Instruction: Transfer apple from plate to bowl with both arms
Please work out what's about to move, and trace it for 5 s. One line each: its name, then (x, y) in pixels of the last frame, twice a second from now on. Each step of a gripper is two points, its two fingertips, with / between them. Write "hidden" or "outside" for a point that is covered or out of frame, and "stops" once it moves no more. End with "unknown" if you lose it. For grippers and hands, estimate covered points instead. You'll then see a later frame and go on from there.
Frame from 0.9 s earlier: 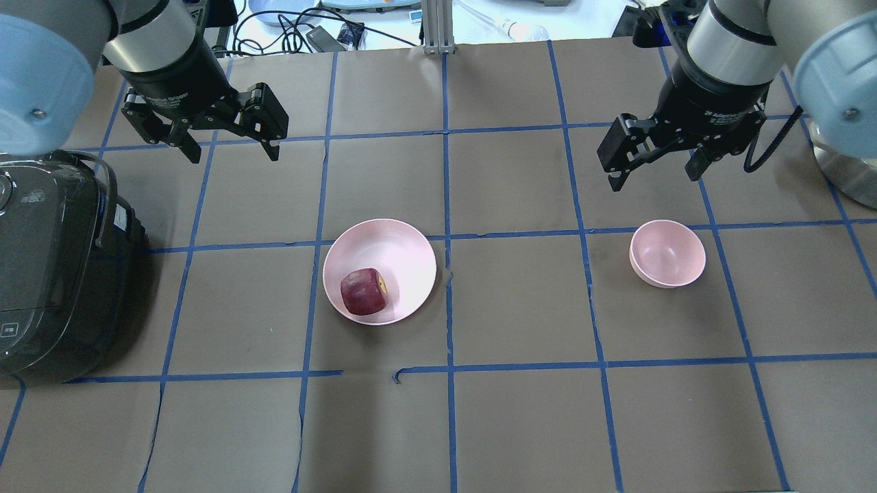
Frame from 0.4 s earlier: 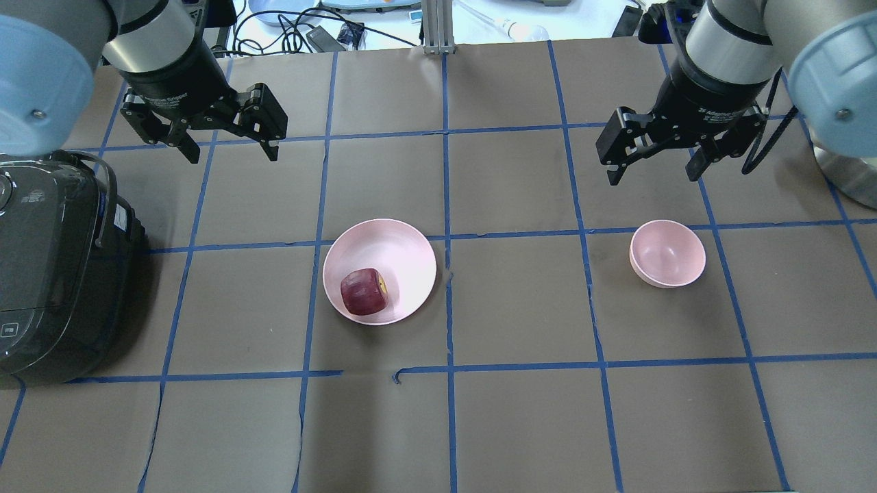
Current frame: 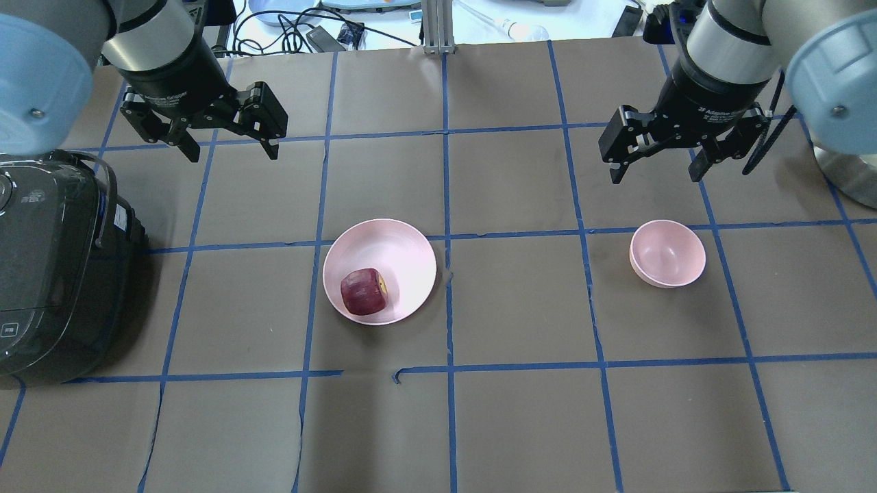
red apple: (363, 292) (363, 292) (363, 292) (363, 292) (363, 292) (363, 292) (363, 292) (363, 292) (364, 285) (375, 258) (399, 237)
robot's left gripper: (201, 157)/(273, 154) (201, 159)/(273, 155) (205, 163)/(277, 159) (220, 188)/(290, 176) (274, 239)/(336, 223) (317, 280)/(369, 264) (332, 287)/(382, 271) (339, 295)/(387, 281) (347, 296)/(382, 286) (357, 264)/(391, 247) (381, 250)/(410, 225)
robot's right gripper: (616, 176)/(687, 175) (615, 172)/(686, 171) (612, 169)/(682, 168) (612, 169)/(683, 169) (612, 169)/(682, 168) (614, 169)/(685, 168) (626, 167)/(694, 167) (708, 190)/(765, 187) (692, 237)/(740, 232) (682, 254)/(722, 251) (690, 256)/(693, 255)

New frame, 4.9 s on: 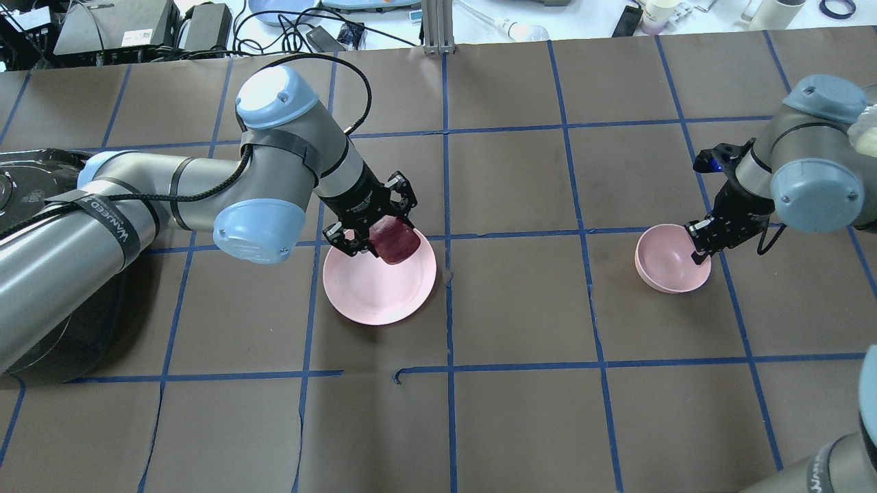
red apple: (395, 240) (420, 223) (447, 213) (471, 213) (501, 230) (530, 242) (534, 244) (525, 251) stops
small pink bowl: (673, 259) (623, 237) (563, 241) (527, 246) stops
robot's left gripper: (377, 253)/(407, 228) (403, 236)/(428, 206) (430, 219)/(451, 187) (455, 231)/(475, 197) (479, 248)/(500, 215) (518, 256)/(538, 225) (519, 260)/(540, 229) (497, 250)/(532, 213) (438, 216)/(487, 187) (315, 169)/(387, 164) (234, 158)/(309, 153)
robot's right gripper: (691, 258)/(699, 257) (644, 241)/(646, 241) (566, 247)/(568, 248) (554, 254)/(557, 255) (551, 231)/(595, 242) (609, 206)/(665, 217) (628, 183)/(687, 194) (647, 156)/(713, 165) (625, 145)/(695, 153) (616, 147)/(691, 151) (618, 143)/(693, 146)

